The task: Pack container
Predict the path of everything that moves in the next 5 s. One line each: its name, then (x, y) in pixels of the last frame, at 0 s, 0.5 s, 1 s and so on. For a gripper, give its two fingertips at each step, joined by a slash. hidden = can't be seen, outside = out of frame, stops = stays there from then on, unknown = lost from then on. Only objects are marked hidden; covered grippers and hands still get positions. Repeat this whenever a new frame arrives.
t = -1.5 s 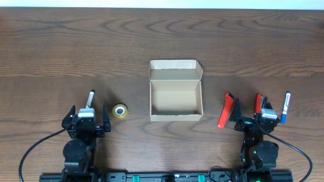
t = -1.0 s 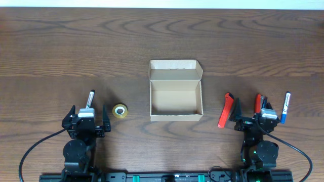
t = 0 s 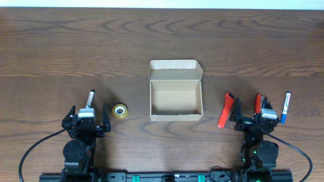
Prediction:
robot's right gripper: (239, 99)/(266, 104) (237, 98)/(263, 102) (231, 78)/(258, 81) (228, 88)/(254, 96) (219, 109)/(242, 119) (219, 105)/(239, 118) (219, 112)/(239, 124) (224, 107)/(244, 119) (225, 104)/(244, 114) (224, 105)/(239, 112) (225, 108)/(226, 108)

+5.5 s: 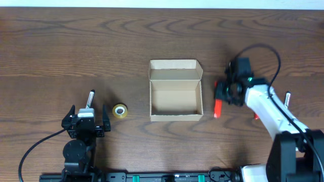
red utility knife: (218, 100) (189, 96) (177, 99) (175, 105) stops
robot's right gripper: (219, 95)/(219, 95) (185, 87)/(185, 87) (171, 100)/(171, 100) (171, 107)/(171, 106) (172, 111)/(173, 99) (224, 78)/(253, 76) (261, 84)/(288, 95) (249, 92)/(272, 98) (249, 99)/(269, 105) (250, 103)/(270, 111) (247, 104)/(267, 112)

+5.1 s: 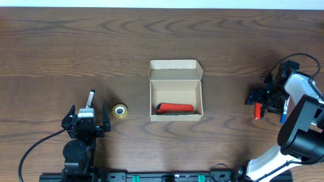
red and black stapler: (260, 107) (260, 107) (253, 105) (227, 102) (201, 99) (185, 98) (182, 98) (180, 97) stops
robot's right gripper: (247, 103)/(267, 110) (253, 103)/(263, 107) (252, 102)/(252, 102) (206, 72)/(207, 71) (181, 97)/(181, 97) (183, 101)/(183, 101) (178, 104)/(178, 94) (191, 67)/(208, 50) (301, 65)/outside (300, 85)/(321, 100) (278, 97)/(297, 110)

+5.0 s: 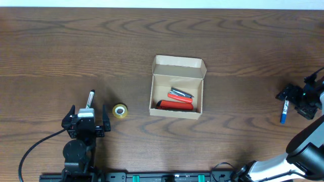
blue-capped marker: (286, 108) (286, 108) (286, 108) (283, 107) (277, 105) (240, 92) (193, 76) (184, 84) (180, 93) (180, 98) (180, 103)
robot's right gripper: (278, 97)/(297, 110) (278, 95)/(296, 108) (274, 99)/(291, 111) (280, 103)/(286, 106) (281, 104)/(281, 104) (242, 89)/(242, 89) (189, 73)/(189, 73) (182, 84)/(182, 84) (177, 95)/(177, 95) (178, 103)/(178, 97) (174, 97)/(176, 85)

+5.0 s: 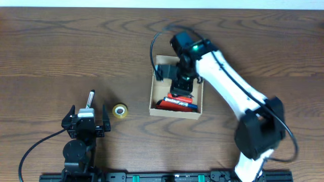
robot's left gripper: (75, 106)/(102, 106) (75, 106)/(103, 106) (82, 113)/(108, 112) (82, 104)/(110, 102) (71, 102)/(97, 102) (79, 97)/(101, 99) (82, 114)/(103, 113) (88, 114)/(99, 113) (93, 112)/(93, 112) (100, 89)/(101, 89) (153, 82)/(153, 83)
robot's right gripper: (174, 96)/(175, 83) (176, 87)/(189, 61) (259, 39)/(294, 34) (245, 73)/(267, 76) (240, 73)/(262, 76) (235, 75)/(257, 77) (234, 77)/(256, 80) stops

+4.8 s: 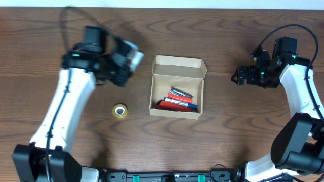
yellow tape roll: (120, 111) (120, 111) (120, 111) (120, 111) (120, 111) (120, 111) (120, 111) (120, 111) (121, 109) (124, 100) (127, 90)
robot's left gripper: (129, 73)/(130, 74) (168, 84)/(168, 85) (170, 84)/(170, 84) (170, 89)/(169, 95) (167, 85)/(167, 98) (140, 61)/(157, 82) (93, 80)/(119, 85) (90, 108)/(114, 108) (95, 111)/(118, 111) (97, 114)/(119, 114) (111, 113)/(112, 113)

